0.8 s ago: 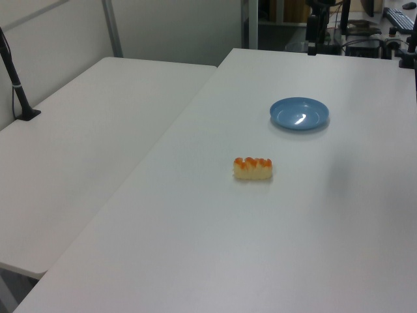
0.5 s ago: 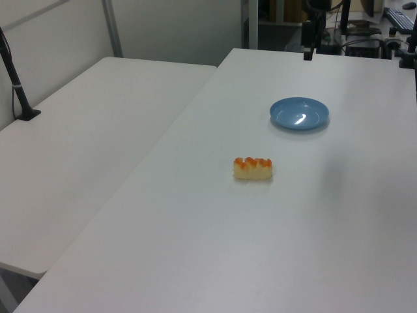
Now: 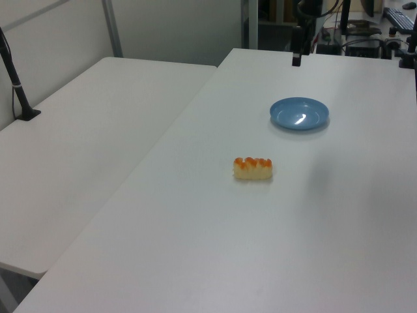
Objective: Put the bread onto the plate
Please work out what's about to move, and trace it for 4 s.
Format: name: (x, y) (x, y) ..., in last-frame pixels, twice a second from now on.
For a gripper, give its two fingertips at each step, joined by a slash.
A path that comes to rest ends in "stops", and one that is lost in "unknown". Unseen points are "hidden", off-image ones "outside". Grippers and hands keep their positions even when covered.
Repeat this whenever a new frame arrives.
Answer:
bread loaf with orange top: (253, 169) (253, 169) (253, 169) (251, 165) (254, 133) (290, 68) (295, 75) (294, 107) (297, 112)
gripper: (305, 56)/(297, 66) (267, 106)/(262, 120) (256, 147)/(252, 164) (258, 162)/(256, 177) (256, 138)/(254, 144) (296, 61)/(295, 66) (300, 72)/(299, 77) (298, 101)/(297, 111) (300, 74)/(291, 87)

